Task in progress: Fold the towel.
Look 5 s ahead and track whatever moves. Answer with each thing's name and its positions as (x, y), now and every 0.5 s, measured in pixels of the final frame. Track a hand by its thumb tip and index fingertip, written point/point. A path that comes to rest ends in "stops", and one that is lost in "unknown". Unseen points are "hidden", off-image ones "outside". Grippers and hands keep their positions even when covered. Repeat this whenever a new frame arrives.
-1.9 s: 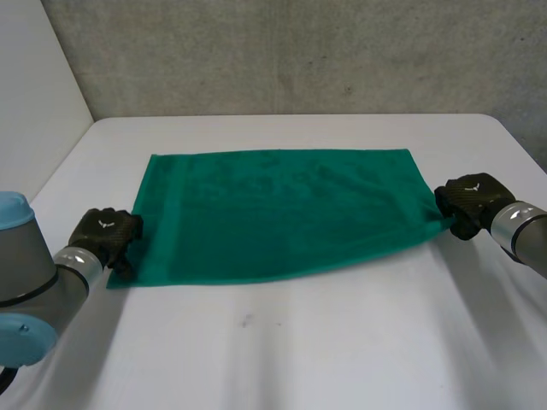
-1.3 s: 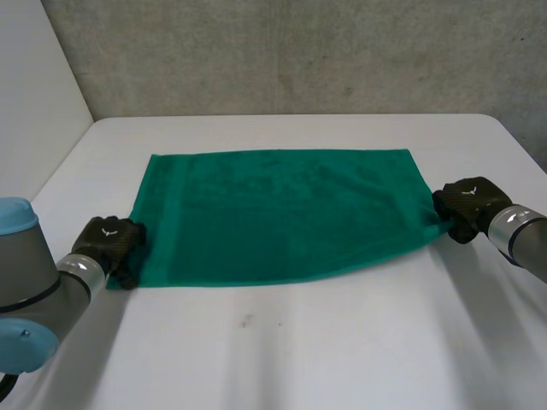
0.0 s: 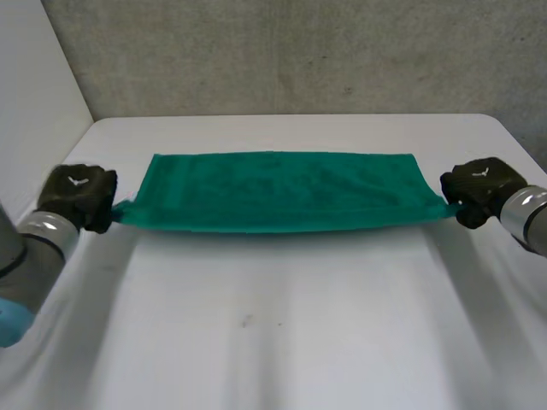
green towel: (285, 192) (284, 244) (295, 154) (327, 184) (316, 204) (305, 223) (291, 243) (273, 261) (274, 258) (282, 239) (291, 221)
left robot hand: (103, 227)/(113, 208) (103, 273)/(115, 254) (88, 70)/(87, 50) (131, 139)/(123, 65) (158, 196)/(158, 138) (186, 253)/(192, 210) (204, 292)/(217, 256) (187, 268)/(199, 216) (164, 276)/(168, 240) (135, 232)/(139, 204) (105, 188)/(110, 168)
right robot hand: (462, 219)/(450, 201) (462, 273)/(446, 256) (462, 94)/(456, 72) (453, 91)/(443, 68) (443, 120)/(434, 100) (433, 149)/(424, 132) (425, 182)/(417, 167) (426, 226)/(417, 211) (430, 236)/(419, 220) (452, 200)/(437, 182) (474, 164)/(455, 143)

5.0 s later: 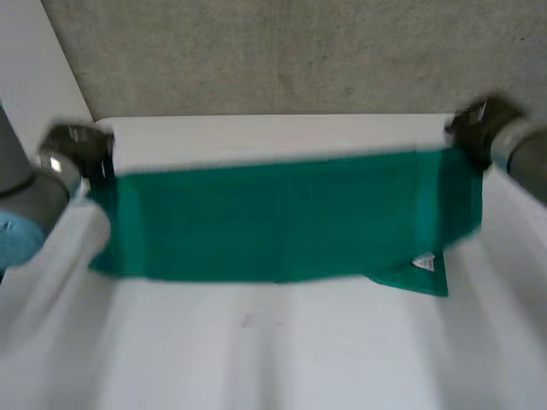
green towel: (291, 221) (279, 192) (280, 215) (293, 246) (303, 235) (303, 235) (309, 236) (327, 238) (328, 243) (308, 248) (300, 246)
left robot hand: (105, 188)/(110, 168) (110, 203)/(116, 184) (106, 243)/(117, 219) (119, 250)/(132, 219) (156, 202)/(168, 157) (160, 212)/(174, 149) (154, 240)/(166, 170) (147, 250)/(159, 174) (159, 242)/(173, 163) (222, 238)/(242, 158) (215, 246)/(234, 165)
right robot hand: (474, 164)/(455, 143) (451, 190)/(436, 170) (467, 241)/(442, 216) (476, 259)/(446, 232) (444, 216)/(427, 178) (445, 245)/(423, 187) (481, 254)/(465, 218) (441, 217)/(420, 186) (362, 205)/(325, 160) (375, 271)/(338, 208) (374, 251)/(356, 204)

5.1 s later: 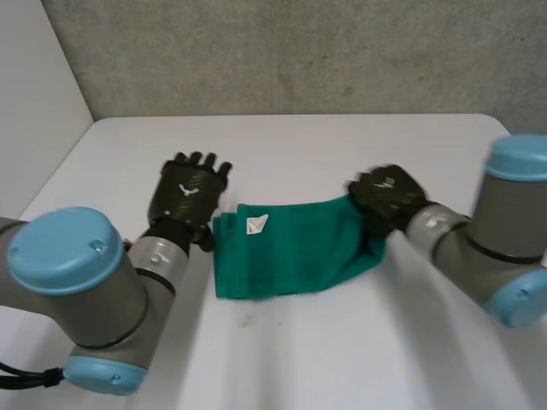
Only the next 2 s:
green towel: (298, 246) (268, 251) stops
left robot hand: (209, 247)/(227, 166) (203, 215)/(209, 130) (245, 269)/(253, 195) (202, 234)/(202, 153) (165, 143)/(161, 44)
right robot hand: (368, 243)/(354, 201) (274, 268)/(244, 197) (329, 256)/(306, 191) (367, 219)/(352, 147) (434, 132)/(435, 42)

